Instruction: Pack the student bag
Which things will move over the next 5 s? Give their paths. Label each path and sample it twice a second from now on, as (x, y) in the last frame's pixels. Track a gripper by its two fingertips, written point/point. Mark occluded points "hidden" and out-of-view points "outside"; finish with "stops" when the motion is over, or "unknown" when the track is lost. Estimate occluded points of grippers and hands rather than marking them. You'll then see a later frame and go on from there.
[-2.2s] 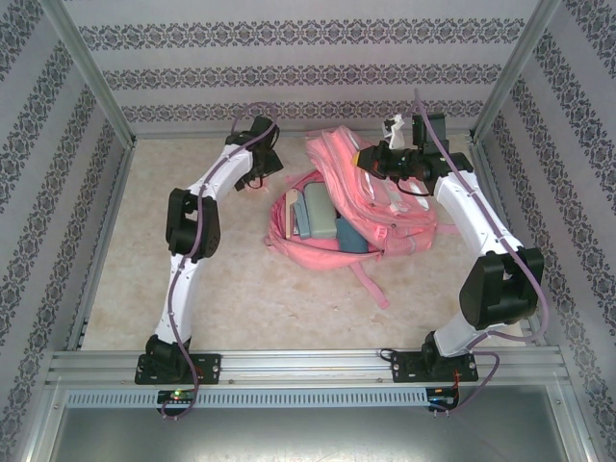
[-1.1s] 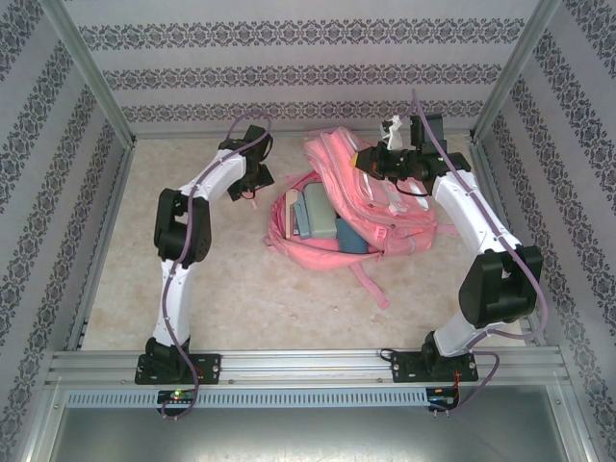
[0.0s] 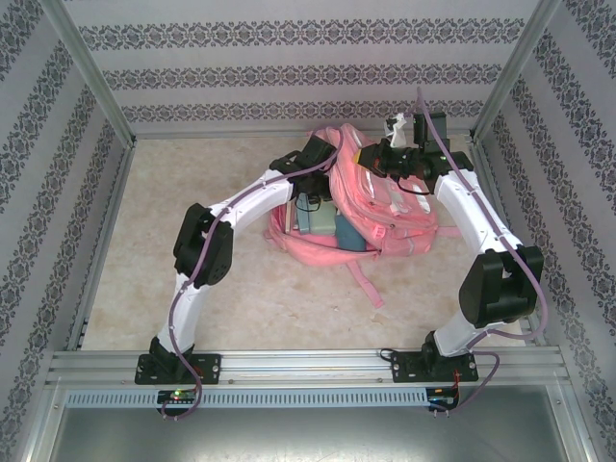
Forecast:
pink backpack: (354, 200) (353, 200) (353, 200) (351, 200) (345, 206) (339, 212) (353, 209) (362, 207) stops
robot's left gripper: (330, 197)/(354, 192) (312, 199)/(343, 195) (261, 206)/(281, 202) (271, 204)/(272, 204) (255, 222)/(256, 222) (273, 247)/(274, 247) (315, 256)/(324, 253) (262, 241)/(285, 236) (286, 181)/(307, 178) (298, 167)/(314, 162) (306, 174)/(306, 174)
robot's right gripper: (355, 160)/(355, 160) (355, 160)/(355, 160) (354, 161)/(354, 161) (349, 166)/(349, 166) (332, 159)/(332, 159) (337, 163)/(350, 166) (366, 210)/(379, 216) (350, 228)/(363, 233) (358, 242)/(371, 248) (364, 245)/(377, 251) (362, 246)/(376, 252)

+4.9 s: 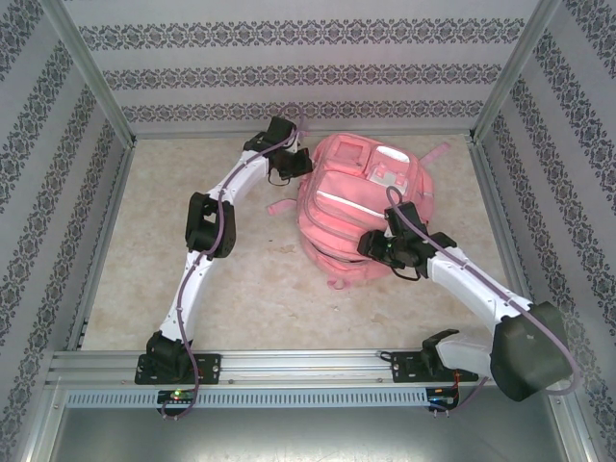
pink backpack: (363, 207) (337, 208) (293, 202) (292, 205) (295, 205) (295, 204) (295, 204) (293, 203) (283, 201) (276, 201) (274, 201)
robot's left gripper: (308, 171)/(309, 171) (263, 198)/(264, 198) (240, 245)/(241, 245) (256, 252)/(257, 252) (260, 246)/(260, 246) (261, 244)/(261, 244) (261, 244)/(261, 244) (255, 241)/(255, 241) (218, 230)/(218, 230) (218, 242)/(230, 231) (267, 269)/(283, 255)
robot's right gripper: (363, 247)/(377, 253) (361, 237)/(375, 242) (361, 184)/(375, 188) (329, 219)/(341, 219) (296, 269)/(305, 265) (281, 264)/(292, 259) (287, 256)/(287, 256) (307, 256)/(307, 256) (330, 254)/(330, 254) (322, 257)/(322, 257) (319, 258)/(319, 258)

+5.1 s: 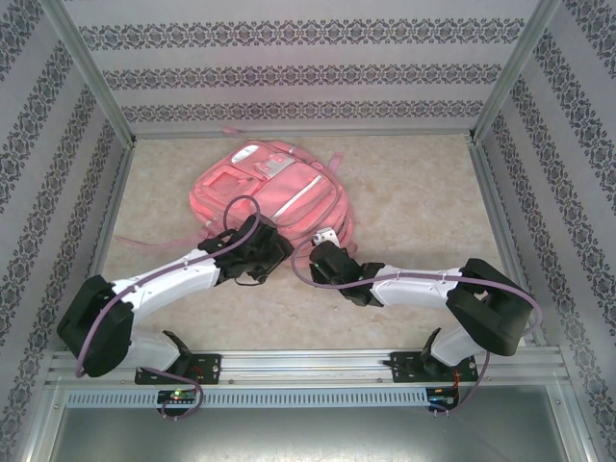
pink backpack: (273, 201) (272, 201) (259, 204) (250, 207) (245, 209) stops
robot's left gripper: (273, 267)/(289, 252) (291, 252)/(291, 251) (247, 254)/(248, 253) (197, 248)/(198, 248) (200, 261)/(211, 248) (248, 270)/(261, 254) (255, 265)/(257, 262) (250, 266)/(258, 258) (248, 264)/(257, 256) (250, 262)/(253, 259) (249, 262)/(251, 260)
robot's right gripper: (319, 259)/(319, 259) (320, 258)/(320, 258) (322, 252)/(322, 252) (324, 251)/(324, 251) (300, 254)/(306, 251) (291, 253)/(303, 247) (287, 259)/(301, 253) (280, 257)/(293, 252) (274, 248)/(287, 243) (268, 254)/(282, 249) (267, 257)/(275, 255)

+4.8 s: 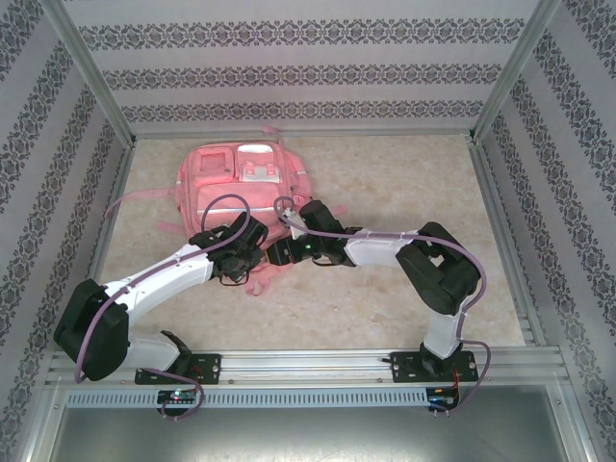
robot's left gripper: (249, 262)/(251, 260) (249, 262)/(251, 260) (248, 262)/(251, 260) (248, 262)/(251, 260) (248, 262)/(251, 260) (249, 262)/(251, 260) (249, 262)/(251, 259) (249, 260)/(250, 260) (235, 256)/(236, 256) (202, 253)/(202, 253) (206, 265)/(215, 254)
robot's right gripper: (267, 256)/(277, 252) (268, 260)/(272, 258) (270, 269)/(274, 267) (276, 268)/(285, 264) (269, 257)/(279, 254) (270, 259)/(276, 257) (269, 262)/(271, 261) (278, 258)/(279, 258) (303, 236)/(303, 236) (281, 256)/(282, 255) (269, 260)/(269, 260)

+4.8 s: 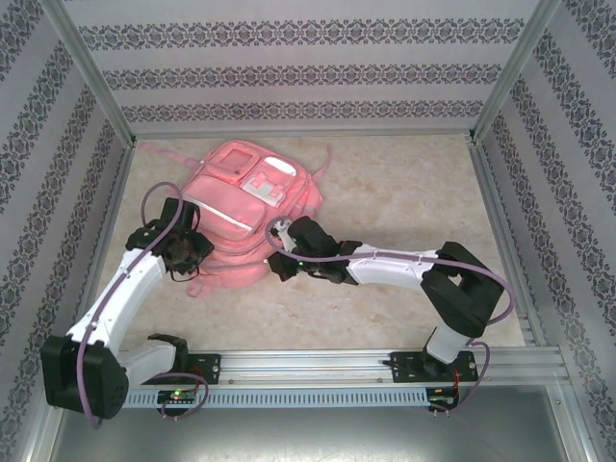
pink backpack: (245, 211) (243, 211) (242, 212) (239, 212) (241, 210) (259, 208) (280, 206) (285, 205) (290, 204) stops
robot's left gripper: (197, 260)/(206, 250) (234, 273)/(244, 261) (245, 267)/(251, 258) (238, 260)/(238, 259) (240, 252)/(241, 251) (282, 251)/(283, 250) (324, 240)/(338, 231) (270, 201)/(304, 186) (159, 210)/(196, 198) (162, 227)/(195, 219) (179, 222)/(212, 220)
robot's right gripper: (270, 261)/(271, 261) (269, 260)/(269, 260) (269, 260)/(269, 260) (283, 251)/(283, 251) (302, 228)/(302, 228) (328, 211)/(341, 210) (369, 201)/(391, 204) (383, 193)/(416, 199) (393, 197)/(430, 199) (405, 207)/(439, 208) (401, 215)/(434, 217)

